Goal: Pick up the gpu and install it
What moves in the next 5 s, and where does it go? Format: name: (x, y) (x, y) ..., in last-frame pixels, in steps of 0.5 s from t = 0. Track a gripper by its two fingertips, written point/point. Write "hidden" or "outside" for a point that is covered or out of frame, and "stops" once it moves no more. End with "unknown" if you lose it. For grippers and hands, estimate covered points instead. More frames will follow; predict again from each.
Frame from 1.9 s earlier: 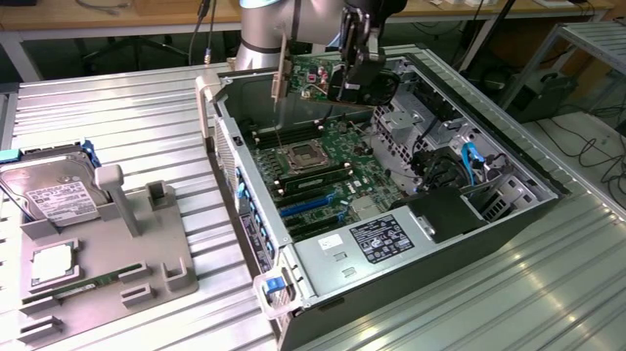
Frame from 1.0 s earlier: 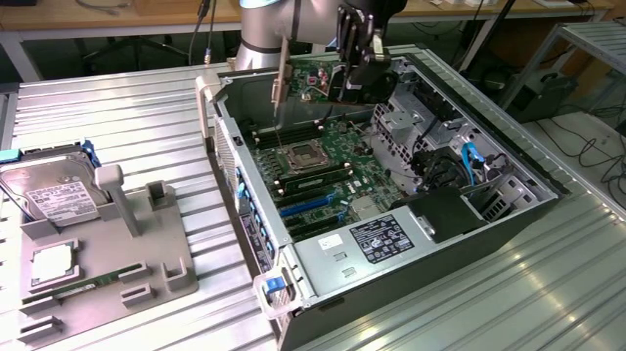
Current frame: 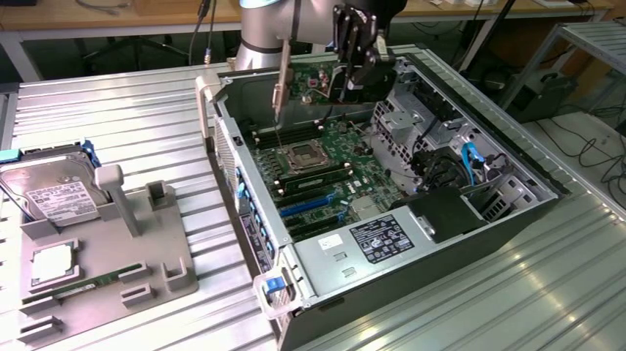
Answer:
green graphics card: (335, 84) (335, 85) (335, 86) (335, 88) (335, 89) (335, 91) (334, 93) (333, 95) (332, 98) stops
gripper: (343, 92)/(347, 101) (342, 93)/(347, 101) (342, 93)/(347, 101) (341, 94)/(348, 102) (341, 95)/(348, 103) (340, 96)/(348, 103) (340, 96)/(347, 104) (340, 97)/(347, 104) (338, 100)/(346, 108) (337, 105)/(344, 112) (336, 108)/(344, 115)

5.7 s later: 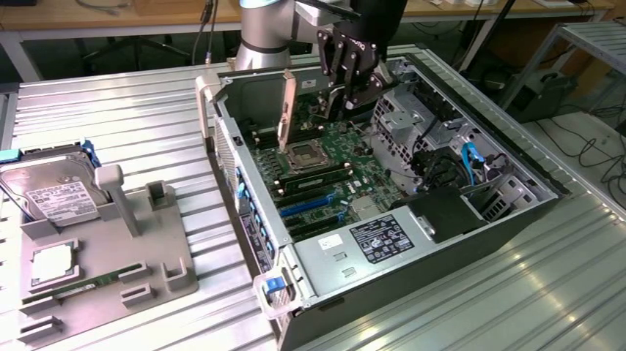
green graphics card: (331, 105) (331, 107) (330, 109) (330, 110) (329, 111) (329, 113) (328, 115) (328, 117) (326, 123) (324, 128) (322, 133)
gripper: (336, 110)/(343, 118) (335, 112)/(343, 120) (335, 113)/(342, 121) (335, 114)/(342, 122) (335, 116)/(342, 123) (334, 117)/(341, 125) (334, 118)/(341, 126) (333, 121)/(340, 129) (332, 126)/(338, 134) (331, 132)/(336, 140) (330, 136)/(335, 144)

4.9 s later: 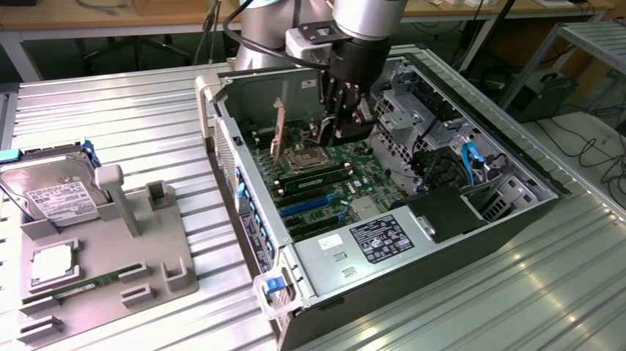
green graphics card: (323, 132) (319, 136) (316, 142) (317, 150) (318, 155) (318, 157) (319, 160) (319, 162) (317, 167) (316, 171) (314, 176)
gripper: (330, 135)/(335, 143) (326, 139)/(331, 148) (323, 144)/(328, 152) (324, 151)/(329, 159) (324, 156)/(329, 164) (323, 158)/(327, 166) (323, 161)/(328, 169) (323, 163)/(328, 171) (324, 169)/(329, 177) (323, 170)/(328, 179) (323, 174)/(328, 182)

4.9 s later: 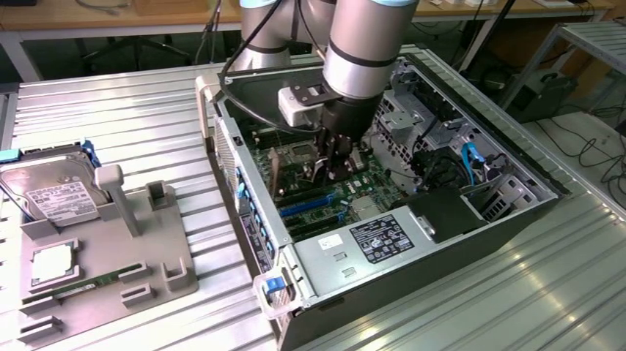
green graphics card: (316, 174) (304, 184) (297, 191) (297, 195) (296, 198) stops
gripper: (324, 173)/(329, 182) (315, 188)/(319, 197) (311, 188)/(315, 196) (310, 195)/(314, 204) (309, 198)/(313, 207) (309, 198)/(313, 207) (308, 200)/(312, 208) (308, 200)/(312, 209) (308, 200)/(312, 209) (309, 193)/(315, 205) (311, 185)/(317, 197)

